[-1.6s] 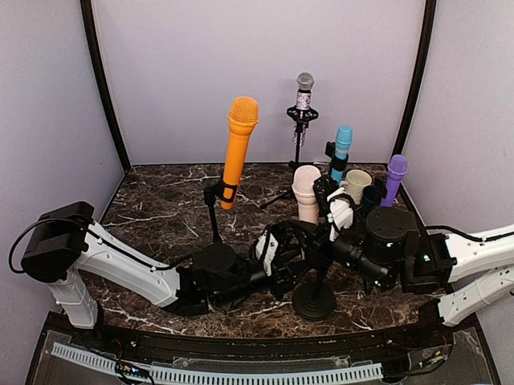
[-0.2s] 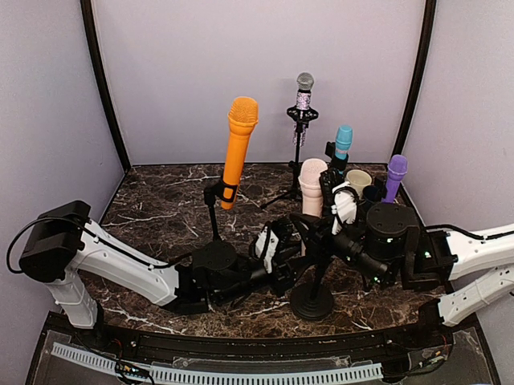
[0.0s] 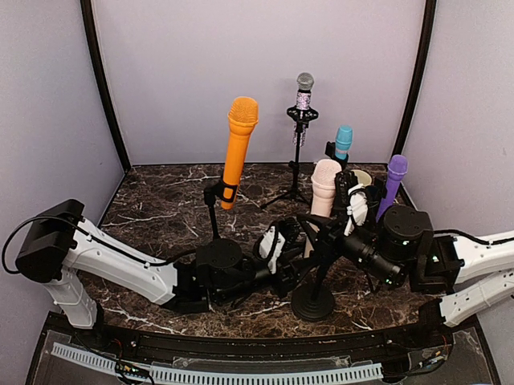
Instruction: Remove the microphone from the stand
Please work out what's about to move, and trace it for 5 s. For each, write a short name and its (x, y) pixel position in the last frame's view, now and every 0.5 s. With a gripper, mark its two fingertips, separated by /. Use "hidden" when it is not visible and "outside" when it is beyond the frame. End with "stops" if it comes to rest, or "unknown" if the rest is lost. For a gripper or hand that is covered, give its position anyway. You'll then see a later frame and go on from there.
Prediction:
pale pink microphone: (320, 205) (319, 209) (316, 213) (315, 217) (315, 219) (315, 214) (316, 209) (319, 203) (320, 202) (320, 217) (320, 228)
short black round-base microphone stand: (315, 289) (310, 292) (305, 295) (306, 296) (306, 295) (306, 292) (307, 289) (307, 288) (307, 288) (308, 292) (308, 294)
left gripper: (319, 260)/(308, 245) (312, 284)/(301, 268) (306, 303)/(296, 288) (308, 299)/(299, 285) (310, 295)/(301, 282) (311, 291)/(302, 279) (312, 287)/(304, 277) (308, 290)/(299, 280) (298, 301)/(287, 283) (294, 299)/(279, 276) (291, 294)/(275, 268)
right gripper: (297, 217)/(320, 217) (294, 216)/(319, 217) (289, 218)/(317, 220) (290, 220)/(316, 222) (291, 220)/(316, 224) (292, 215)/(317, 219) (292, 210)/(317, 214) (294, 203)/(320, 207) (293, 203)/(320, 207) (297, 221)/(326, 214) (302, 241)/(333, 226)

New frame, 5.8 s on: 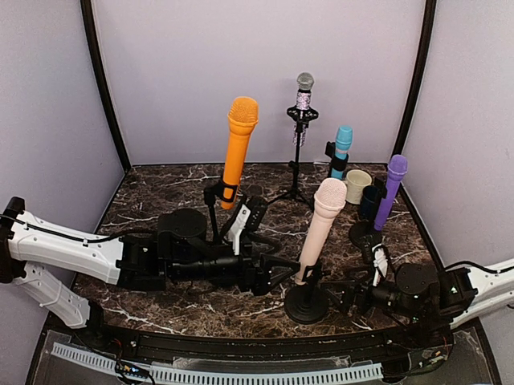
pale pink microphone: (320, 228) (320, 226) (320, 224) (317, 218) (313, 218) (308, 218) (302, 216) (299, 214) stops
short black round-base microphone stand: (308, 294) (308, 293) (308, 292) (306, 293) (304, 293) (298, 291) (293, 289) (289, 287) stops
left gripper: (300, 266)/(282, 246) (319, 252)/(299, 234) (326, 247)/(311, 234) (325, 240)/(312, 231) (322, 238)/(310, 230) (316, 238)/(303, 230) (309, 237)/(296, 228) (306, 234)/(293, 226) stops
right gripper: (321, 287)/(344, 271) (314, 279)/(333, 264) (310, 277)/(322, 261) (309, 271)/(319, 259) (308, 269)/(317, 258) (299, 269)/(308, 258) (293, 268)/(301, 257) (289, 266)/(297, 255) stops

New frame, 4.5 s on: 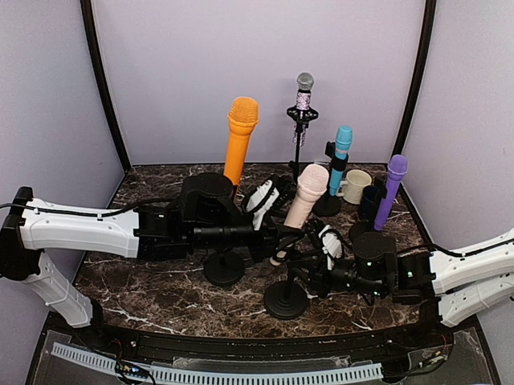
right gripper: (287, 265)/(295, 254) (286, 264)/(294, 254) (286, 264)/(294, 253) (285, 264)/(293, 253) (284, 263)/(293, 253) (284, 263)/(292, 253) (285, 263)/(293, 253) (284, 263)/(293, 252) (284, 262)/(292, 252) (287, 263)/(296, 253) (291, 275)/(302, 262)

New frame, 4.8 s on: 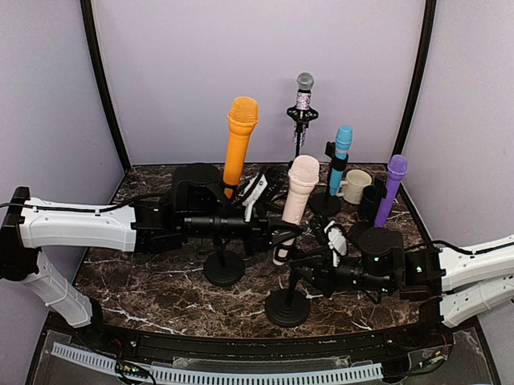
pale pink microphone: (295, 206) (293, 205) (293, 209) (292, 219) (292, 229) (292, 228) (292, 226) (290, 224) (286, 222) (281, 218) (278, 218)
short black round-base microphone stand: (288, 290) (297, 294) (295, 298) (294, 301) (293, 304) (291, 305) (290, 306) (287, 305) (282, 303) (277, 302) (275, 300)
left gripper: (303, 231)/(290, 218) (302, 234)/(290, 215) (301, 240)/(290, 220) (299, 249)/(289, 228) (297, 258)/(288, 237) (301, 253)/(290, 232) (305, 247)/(291, 224) (303, 243)/(289, 223) (298, 240)/(286, 221) (293, 236)/(281, 217) (290, 236)/(278, 217)
right gripper: (290, 265)/(299, 255) (292, 288)/(305, 271) (297, 284)/(311, 264) (294, 286)/(306, 268) (292, 287)/(302, 273) (292, 285)/(301, 273) (292, 283)/(301, 272) (289, 283)/(297, 271) (284, 281)/(293, 269) (279, 278)/(288, 267) (276, 277)/(285, 266)

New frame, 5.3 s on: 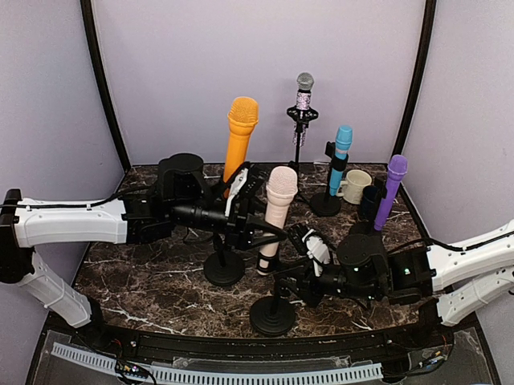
pale pink microphone: (275, 217) (272, 217) (270, 215) (268, 212) (266, 212) (265, 209) (262, 188) (241, 175) (187, 176) (156, 190) (146, 207)
short black round-base microphone stand: (273, 299) (271, 299) (268, 299) (264, 299) (263, 300) (262, 300) (261, 299) (262, 299) (268, 298) (272, 295) (275, 291)
left gripper: (288, 236)/(275, 217) (284, 236)/(272, 217) (281, 233)/(270, 215) (279, 229)/(268, 212) (277, 229)/(267, 212) (276, 226)/(266, 209) (276, 205)/(265, 188) (257, 195)/(243, 179) (203, 191)/(189, 178) (170, 196)/(156, 187) (156, 208)/(144, 202)
right gripper: (274, 277)/(283, 265) (271, 276)/(280, 265) (268, 275)/(277, 264) (265, 275)/(274, 264) (264, 276)/(273, 265) (263, 277)/(271, 265) (262, 277)/(271, 265) (264, 277)/(272, 266) (270, 276)/(279, 265) (275, 272)/(284, 262) (277, 268)/(286, 259)

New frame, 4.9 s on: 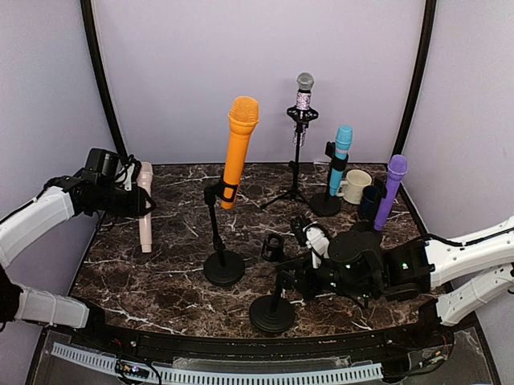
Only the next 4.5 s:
pale pink microphone: (145, 205) (154, 221) (159, 232) (162, 235) (171, 238) (172, 238) (164, 236) stops
short black round-base microphone stand: (274, 292) (286, 283) (303, 270) (329, 254) (352, 243) stops
orange microphone: (237, 149) (237, 149) (237, 149) (237, 149) (237, 149) (237, 149) (237, 149) (237, 149) (240, 148) (254, 161)
tall black round-base microphone stand: (221, 242) (221, 242) (221, 242) (221, 242) (221, 242) (221, 242) (221, 242) (221, 242) (222, 243) (229, 254)
left gripper: (156, 206)/(143, 200) (162, 222)/(150, 215) (167, 232)/(156, 225) (169, 228)/(158, 219) (165, 203)/(159, 192) (180, 194)/(161, 180) (197, 213)/(187, 190) (211, 215)/(204, 196) (219, 210)/(213, 201) (227, 223)/(222, 213)
right gripper: (276, 269)/(285, 260) (286, 261)/(296, 253) (303, 249)/(313, 242) (331, 236)/(341, 229) (350, 235)/(359, 228) (351, 234)/(360, 227) (349, 230)/(356, 219) (332, 227)/(345, 216) (306, 233)/(324, 224) (288, 243)/(310, 233)

